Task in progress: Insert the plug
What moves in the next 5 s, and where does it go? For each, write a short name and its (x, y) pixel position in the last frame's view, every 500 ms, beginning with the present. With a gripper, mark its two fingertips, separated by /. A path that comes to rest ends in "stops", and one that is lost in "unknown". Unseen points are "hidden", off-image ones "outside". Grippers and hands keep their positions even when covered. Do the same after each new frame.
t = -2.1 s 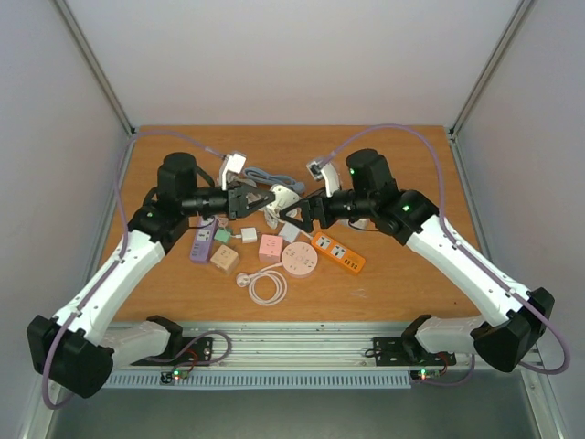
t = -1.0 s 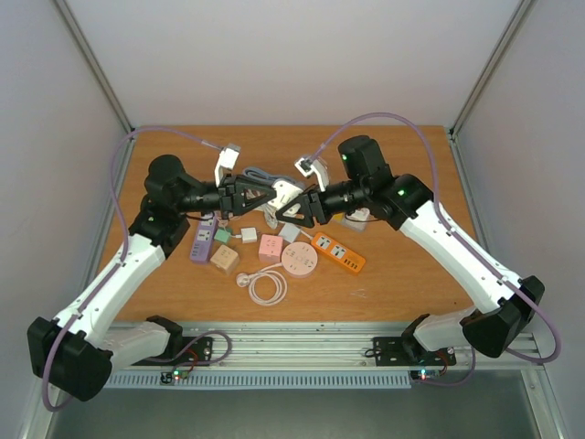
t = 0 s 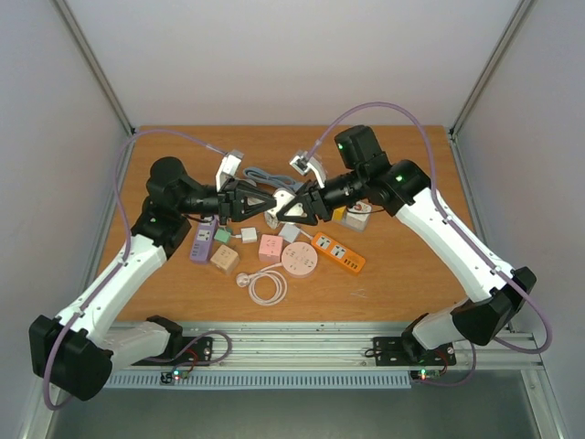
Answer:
white plug adapter: (285, 204) (285, 204) (285, 204) (289, 195) (310, 167) (332, 158) (338, 174) (338, 184) (338, 187) stops
robot's left gripper: (275, 202)/(275, 204) (276, 201)/(275, 204) (276, 202)/(275, 204) (275, 201)/(274, 204) (231, 182)/(254, 198) (191, 186)/(226, 192) (195, 190)/(230, 197) (200, 192)/(235, 202) stops
robot's right gripper: (280, 219)/(281, 204) (281, 223)/(281, 206) (279, 218)/(279, 206) (277, 217)/(276, 212) (300, 178)/(302, 173) (330, 162)/(332, 157) (335, 181)/(336, 177) (336, 191)/(337, 188) (337, 195)/(338, 191) stops

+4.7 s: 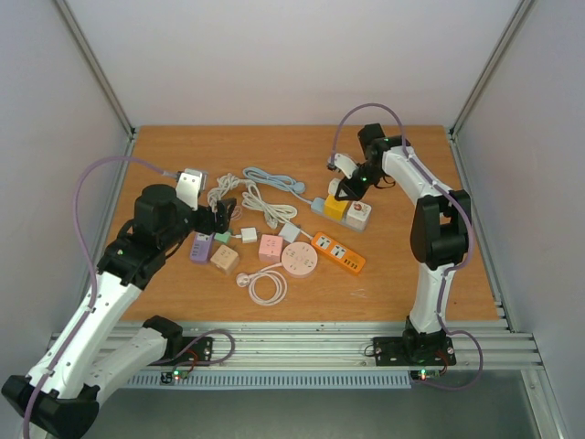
robot's left gripper: (201, 192)/(235, 203) (201, 192)/(235, 203) (202, 192)/(236, 203) (203, 192)/(236, 203) (204, 193)/(237, 204) (204, 193)/(238, 204) (205, 193)/(238, 205) (215, 202)/(247, 209) (245, 225)/(275, 233) (259, 247)/(286, 252) (262, 247)/(281, 251)
robot's right gripper: (336, 197)/(337, 193) (337, 198)/(337, 194) (339, 201)/(341, 191) (338, 198)/(340, 189) (338, 196)/(339, 191) (339, 201)/(341, 190) (338, 187)/(350, 157) (335, 162)/(366, 140) (325, 210)/(353, 196) (320, 227)/(346, 217) (314, 233)/(339, 223)

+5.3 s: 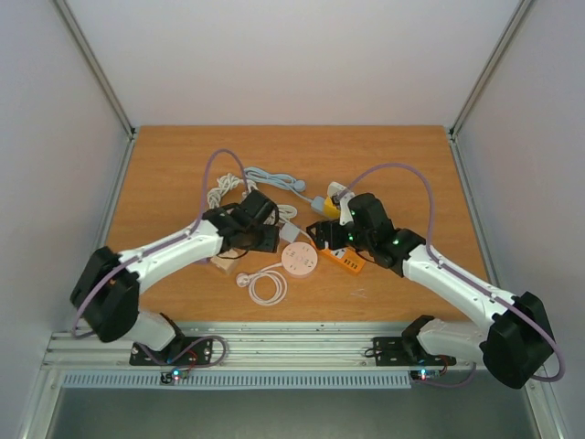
pink cube adapter: hidden (273, 222) (272, 219) (269, 220) (272, 221) (281, 227) (285, 236) (288, 238) (289, 241) (294, 242) (307, 246)
robot's left gripper: (259, 239)/(279, 243) (258, 226)/(277, 225) (263, 227)/(276, 215) (260, 230)/(271, 213) (253, 226)/(271, 203) (244, 216)/(269, 221) (265, 238)/(281, 241) (269, 246)/(284, 243) (277, 245)/(287, 242) (276, 246)/(287, 242) (241, 236)/(265, 233)
robot's right gripper: (307, 234)/(330, 217) (303, 227)/(321, 194) (273, 251)/(279, 219) (265, 230)/(270, 213) (272, 232)/(276, 215) (285, 246)/(288, 221) (283, 254)/(286, 228) (283, 256)/(288, 230) (285, 255)/(290, 230) (283, 257)/(288, 234) (298, 257)/(304, 236)

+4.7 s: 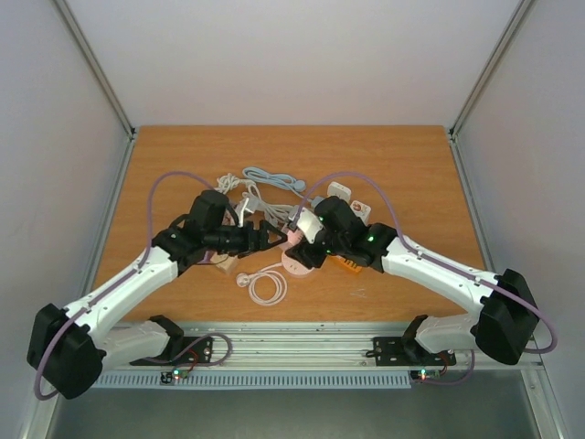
pink cube adapter: (300, 241) (314, 251) (316, 252) (316, 252) (314, 251) (313, 250) (310, 252) (304, 254) stops
robot's left gripper: (269, 244)/(286, 239) (221, 230)/(248, 229) (194, 216)/(226, 220) stops
robot's right gripper: (288, 253)/(294, 231) (307, 268)/(314, 248) (310, 271)/(317, 254) (308, 268)/(315, 250) (307, 264)/(313, 246) (306, 265)/(312, 247) (303, 267)/(307, 248) (303, 269)/(306, 249) (302, 270)/(305, 250) (303, 271)/(307, 250) (297, 265)/(302, 241)

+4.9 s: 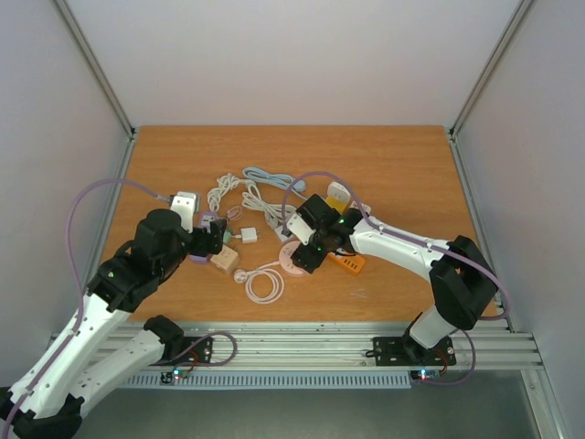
beige cube adapter: (225, 260) (225, 260) (225, 260) (225, 260) (225, 260) (225, 260) hidden hidden (267, 223) (274, 224) (274, 217)
robot's left gripper: (192, 217)/(227, 224) (193, 217)/(227, 224) (196, 218)/(230, 225) (201, 234)/(235, 234) (211, 252)/(241, 252) (220, 256)/(246, 256) (221, 258)/(241, 259) (237, 230)/(256, 232) (263, 215)/(274, 223) (271, 217)/(274, 232) (275, 216)/(276, 230)
robot's right gripper: (297, 265)/(303, 240) (297, 264)/(301, 244) (297, 265)/(299, 242) (289, 249)/(299, 216) (302, 221)/(328, 198) (300, 229)/(326, 210) (298, 231)/(323, 213) (288, 233)/(308, 209) (281, 230)/(291, 207) (288, 231)/(288, 201) (287, 234)/(284, 213)

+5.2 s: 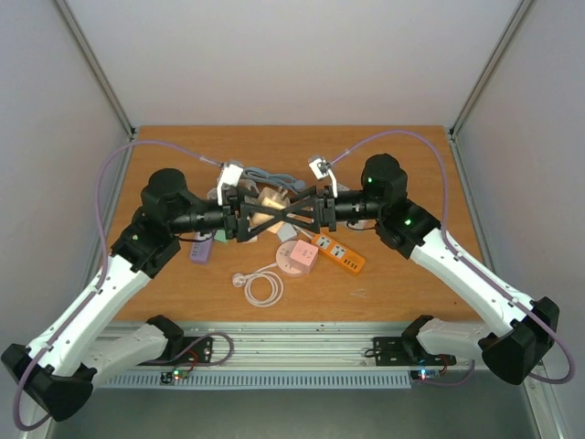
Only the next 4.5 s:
beige cube adapter: (271, 210) (268, 161) (266, 153) (270, 156) (263, 199) (269, 217) (276, 233) (282, 245) stops
robot's left gripper: (274, 202)/(280, 218) (264, 171)/(271, 173) (270, 164)/(273, 162) (272, 165)/(276, 167) (252, 200)/(266, 217) (261, 223)/(260, 246) (271, 220)/(265, 241) (279, 231)/(270, 250) (284, 230)/(274, 248) (284, 231)/(275, 248)
robot's right gripper: (281, 220)/(281, 202) (277, 171)/(283, 161) (275, 163)/(279, 156) (279, 168)/(283, 159) (298, 199)/(315, 183) (316, 219)/(340, 205) (317, 236)/(340, 229) (330, 234)/(357, 229) (340, 231)/(368, 228) (340, 233)/(369, 230)

